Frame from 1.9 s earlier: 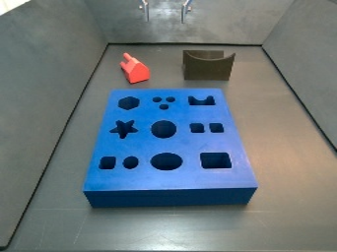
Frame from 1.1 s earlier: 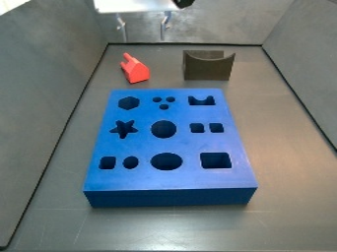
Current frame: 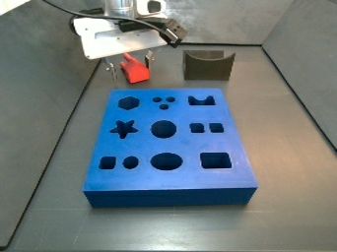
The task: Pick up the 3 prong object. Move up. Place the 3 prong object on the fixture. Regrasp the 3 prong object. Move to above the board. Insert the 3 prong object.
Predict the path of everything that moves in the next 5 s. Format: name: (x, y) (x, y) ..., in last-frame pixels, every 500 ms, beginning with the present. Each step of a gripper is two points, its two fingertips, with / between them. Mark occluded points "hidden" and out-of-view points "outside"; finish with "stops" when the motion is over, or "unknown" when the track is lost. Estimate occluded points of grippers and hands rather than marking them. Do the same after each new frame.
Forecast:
red three-prong object: (134, 69) (129, 69) (130, 69) (130, 71) (129, 63) (127, 48) (126, 32) (125, 22) hidden hidden hidden
gripper: (148, 72)/(119, 80) (139, 77)/(126, 81) (139, 77)/(126, 80) (139, 78)/(126, 81) (139, 73)/(125, 76) (138, 57)/(124, 61) (138, 42)/(123, 45) (136, 23)/(120, 26) outside/(123, 1) outside outside

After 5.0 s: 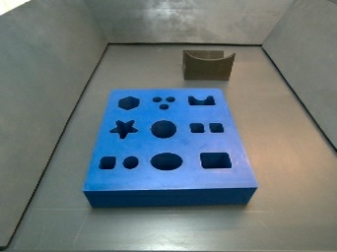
red three-prong object: hidden hidden (186, 0) (197, 2) (208, 3) (210, 19) (209, 44) (209, 50) stops
gripper: outside outside (196, 2)/(180, 2) (209, 6)/(193, 7) (221, 6)/(204, 7) (220, 27)/(204, 27) (217, 53)/(203, 52) (218, 56)/(204, 55) (230, 44)/(197, 42) (236, 19)/(200, 17) (243, 2)/outside

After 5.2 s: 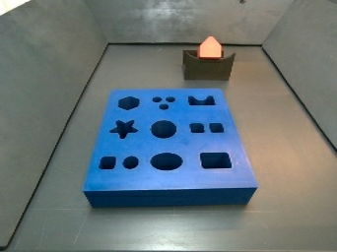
red three-prong object: (209, 52) (209, 52) (209, 52) (209, 52) (209, 52) (209, 52) (209, 52) (209, 52) (209, 52) (208, 45) (206, 36)
gripper: (242, 3)/outside (241, 3)/outside (239, 2)/outside outside outside outside (229, 12)/(194, 10) (224, 35)/(192, 34) (222, 52)/(191, 53) (223, 56)/(193, 57) (213, 47)/(199, 47)

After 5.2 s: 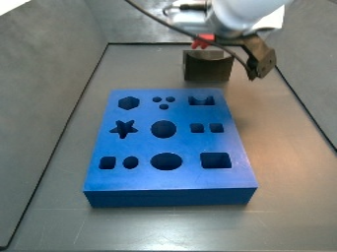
red three-prong object: (206, 33) (204, 11) hidden hidden hidden hidden hidden hidden hidden (151, 0) (152, 13)
gripper: (213, 40)/(198, 40) (211, 17)/(195, 16) outside outside outside outside outside outside outside outside (169, 8)/(145, 4)

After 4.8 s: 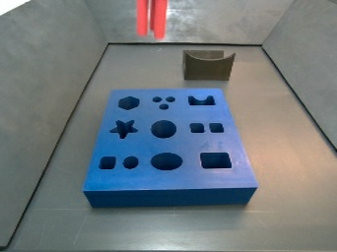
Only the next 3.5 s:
red three-prong object: (151, 2) (154, 31) (156, 49) (157, 60) (159, 68) (160, 75) (160, 82) (160, 97)
gripper: outside (169, 33)/(147, 28) (169, 62)/(151, 54) (173, 65)/(158, 57) (170, 77)/(157, 68) (168, 79)/(156, 70) (167, 86)/(156, 76) (173, 100)/(149, 79)

